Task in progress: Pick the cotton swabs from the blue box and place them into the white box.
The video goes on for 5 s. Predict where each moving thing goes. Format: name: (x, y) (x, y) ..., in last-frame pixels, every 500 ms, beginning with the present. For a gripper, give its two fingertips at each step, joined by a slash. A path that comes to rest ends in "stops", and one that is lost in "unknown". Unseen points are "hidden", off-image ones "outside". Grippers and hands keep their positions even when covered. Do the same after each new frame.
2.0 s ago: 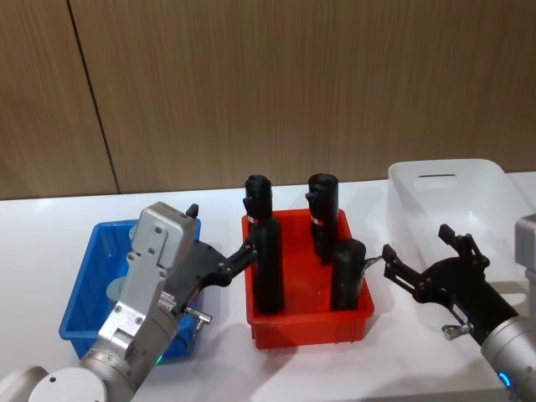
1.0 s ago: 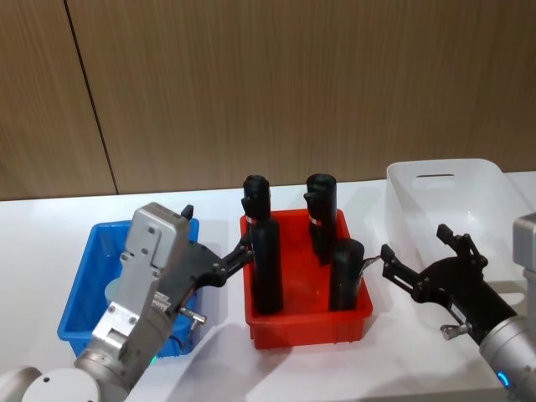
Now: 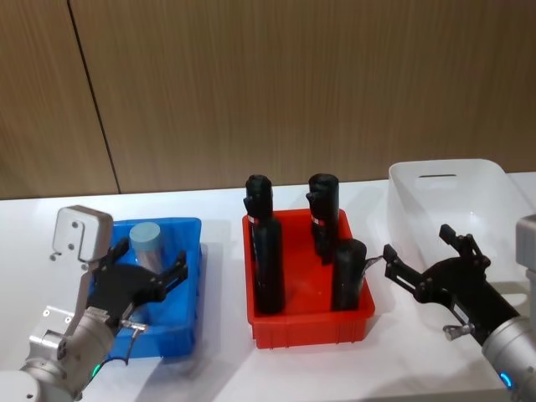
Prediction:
cotton swab jar with blue lid: (127, 301) (127, 301) (127, 301) (127, 301) (127, 301) (128, 299) (131, 294) (137, 275) (156, 256) (185, 255) (214, 263)
robot's left gripper: (126, 246)/(180, 259) (89, 275)/(143, 281) (76, 288)/(129, 293) (85, 290)/(134, 296) (97, 292)/(144, 299) (111, 296)/(149, 302) (115, 295)/(146, 300) (119, 267)/(150, 276) (142, 243)/(172, 258) (172, 237)/(198, 257) (206, 243)/(227, 268)

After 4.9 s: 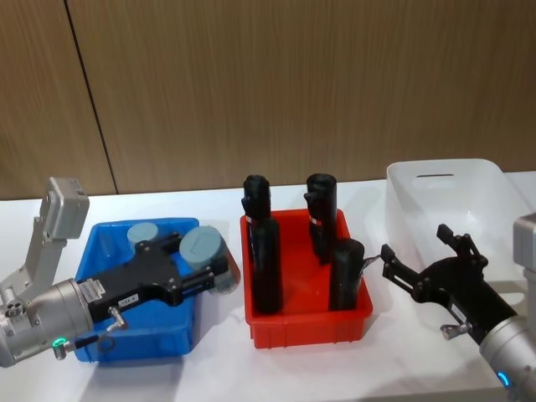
cotton swab jar with blue lid: (209, 260) (230, 276) stops
robot's left gripper: (201, 241)/(222, 265) (224, 254)/(241, 280) stops
robot's right gripper: (385, 247)/(439, 228) (385, 247)/(439, 228) (384, 247)/(438, 228) (369, 255)/(420, 230) (343, 276)/(386, 239) (305, 303)/(340, 255) (273, 314)/(303, 262) (250, 319)/(278, 266) (232, 319)/(259, 267) (216, 314)/(242, 263) (215, 302)/(231, 269)

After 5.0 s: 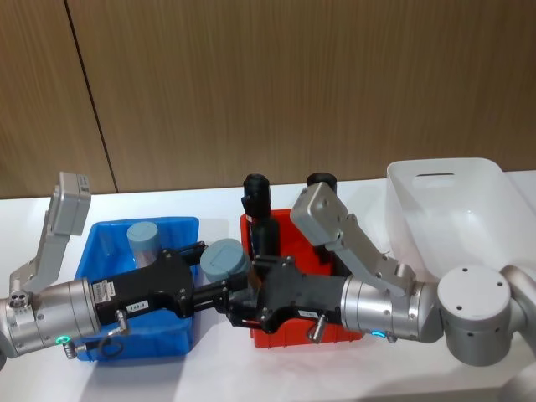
cotton swab jar with blue lid: (233, 276) (247, 271) (260, 265) (326, 237) (394, 201) (438, 183) (458, 197) (449, 267) (446, 270) hidden hidden
robot's left gripper: (228, 254)/(243, 281) (224, 249)/(246, 288) (224, 249)/(246, 289) (224, 249)/(246, 289) (224, 249)/(246, 289) (224, 249)/(246, 289) (224, 249)/(246, 289) (224, 249)/(246, 289) (225, 248)/(249, 288) (227, 246)/(258, 283) (225, 241)/(263, 276)
robot's right gripper: (215, 302)/(231, 269) (213, 303)/(229, 270) (240, 292)/(257, 260) (304, 260)/(324, 232) (368, 219)/(392, 197) (418, 192)/(444, 175) (440, 195)/(467, 183) (438, 202)/(478, 186) (435, 204)/(478, 187) (418, 216)/(463, 198) (404, 228)/(450, 208)

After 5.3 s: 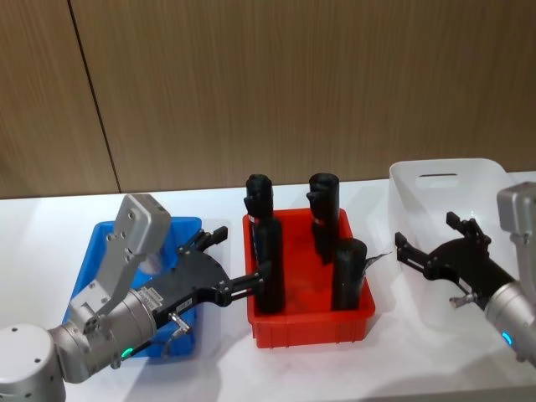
black folded umbrella: (347, 278) (347, 278) (347, 278) (347, 278) (347, 278) (347, 278) (347, 278) (347, 278) (347, 278) (347, 275) (351, 265)
robot's left gripper: (222, 237)/(263, 270) (215, 229)/(261, 260) (203, 220)/(254, 247) (194, 214)/(248, 239) stops
robot's right gripper: (396, 235)/(444, 215) (387, 244)/(439, 224) (385, 247)/(439, 228) (385, 247)/(439, 228) (384, 248)/(438, 228) (367, 266)/(417, 241) (347, 282)/(391, 254) (332, 282)/(373, 254) (325, 275)/(365, 249) (328, 266)/(356, 247) (332, 254)/(352, 242)

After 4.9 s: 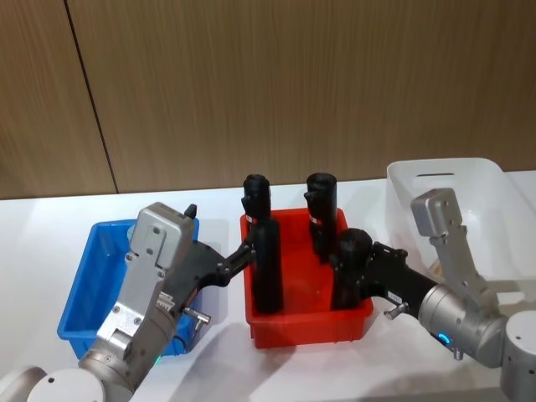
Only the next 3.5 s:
black folded umbrella: (350, 271) (360, 235) (396, 188) (443, 169) (467, 183) (470, 210) (460, 226) (456, 231)
robot's right gripper: (332, 258)/(353, 245) (338, 215)/(359, 202) (377, 163)/(401, 152) (429, 144)/(454, 135) (455, 157)/(479, 149) (458, 183)/(487, 176) (451, 191)/(500, 180) (453, 189)/(502, 179)

